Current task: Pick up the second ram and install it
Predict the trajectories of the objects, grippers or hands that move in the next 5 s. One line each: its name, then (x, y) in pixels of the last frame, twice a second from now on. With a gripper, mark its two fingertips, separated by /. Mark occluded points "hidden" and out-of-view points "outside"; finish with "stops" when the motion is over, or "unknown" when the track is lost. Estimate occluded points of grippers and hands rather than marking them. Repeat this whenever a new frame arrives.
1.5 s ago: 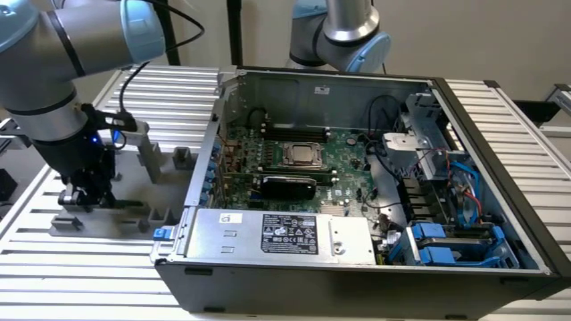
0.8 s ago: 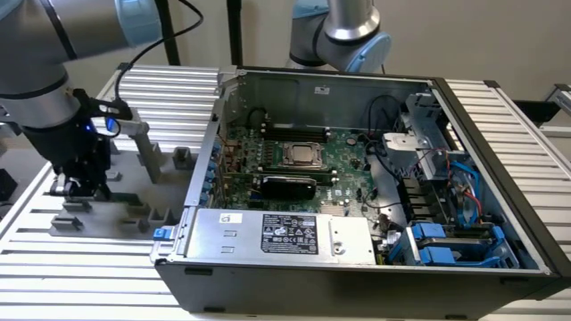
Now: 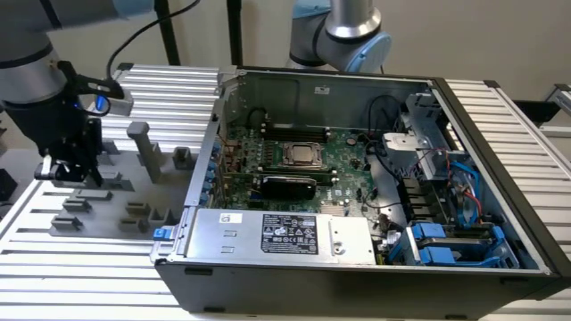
green RAM stick: (91, 185) (92, 174) (93, 164) (94, 154) (95, 144) (102, 133) (114, 123) (126, 112) (137, 101) (157, 100) (176, 100)
gripper: (96, 185)/(96, 185) (92, 176)/(92, 176) (88, 167)/(88, 167) (88, 156)/(88, 156) (97, 146)/(97, 146) (107, 134)/(107, 134) (118, 122)/(118, 122) (131, 109)/(131, 109) (147, 103)/(147, 103) (165, 103)/(165, 103) (184, 103)/(184, 103)

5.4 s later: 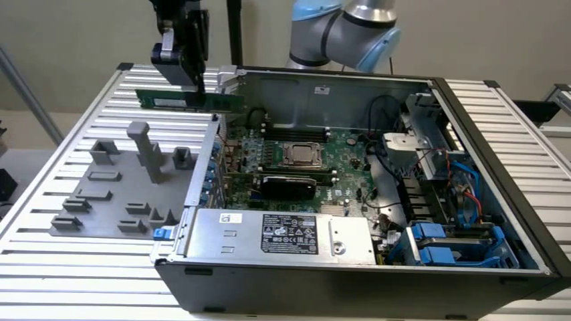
green RAM stick: (191, 101) (210, 104) (229, 106) (247, 107) (264, 109) (280, 110) (293, 111) (298, 111) (302, 111) stops
gripper: (199, 104)/(199, 104) (218, 107)/(218, 107) (237, 109)/(237, 109) (255, 110)/(255, 110) (271, 112)/(271, 112) (286, 113)/(286, 113) (298, 114)/(298, 114) (303, 113)/(303, 113) (306, 112)/(306, 112) (310, 114)/(310, 114) (310, 116)/(310, 116)

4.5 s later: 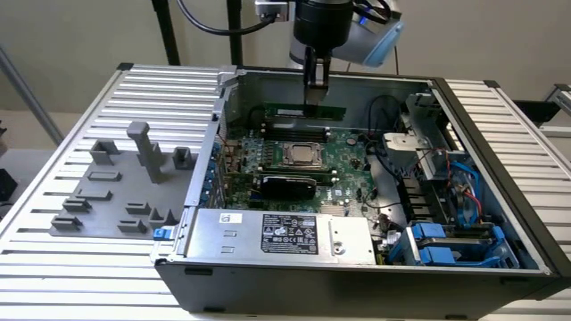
green RAM stick: (305, 112) (305, 113) (306, 114) (306, 114) (305, 115) (304, 119) (303, 123) (302, 127) (302, 131) (301, 136) (300, 139)
gripper: (310, 114)/(310, 114) (310, 116)/(310, 116) (310, 116)/(310, 116) (310, 116)/(310, 116) (310, 117)/(310, 117) (308, 121)/(308, 121) (307, 125)/(307, 125) (306, 130)/(306, 130) (305, 134)/(305, 134) (304, 137)/(304, 137) (304, 141)/(304, 141)

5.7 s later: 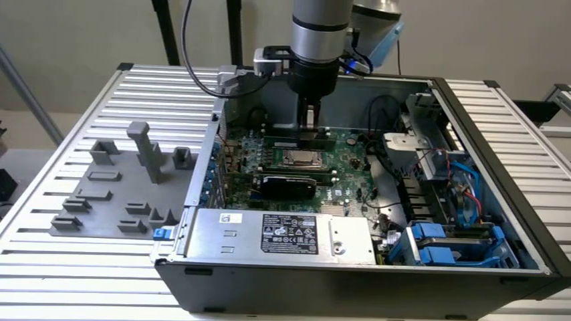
green RAM stick: (299, 144) (299, 151) (299, 155) (299, 156) (298, 159) (298, 160) (298, 162) stops
gripper: (303, 147)/(303, 147) (303, 154)/(303, 154) (302, 157)/(302, 157) (302, 158)/(302, 158) (302, 160)/(302, 160) (302, 161)/(302, 161) (302, 162)/(302, 162) stops

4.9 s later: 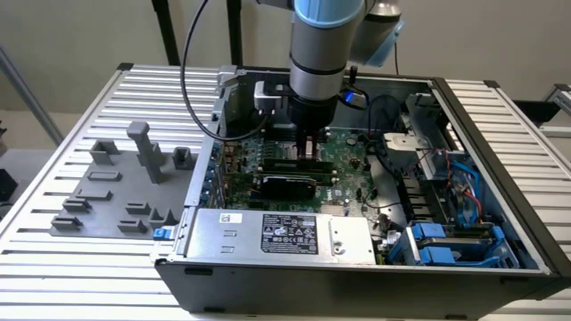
gripper: (302, 166)/(302, 166) (302, 166)/(302, 166) (302, 167)/(302, 167) (302, 167)/(302, 167) (302, 167)/(302, 167) (301, 168)/(301, 168) (301, 168)/(301, 168) (301, 169)/(301, 169) (301, 150)/(302, 182) (301, 148)/(302, 182) (302, 143)/(303, 177)

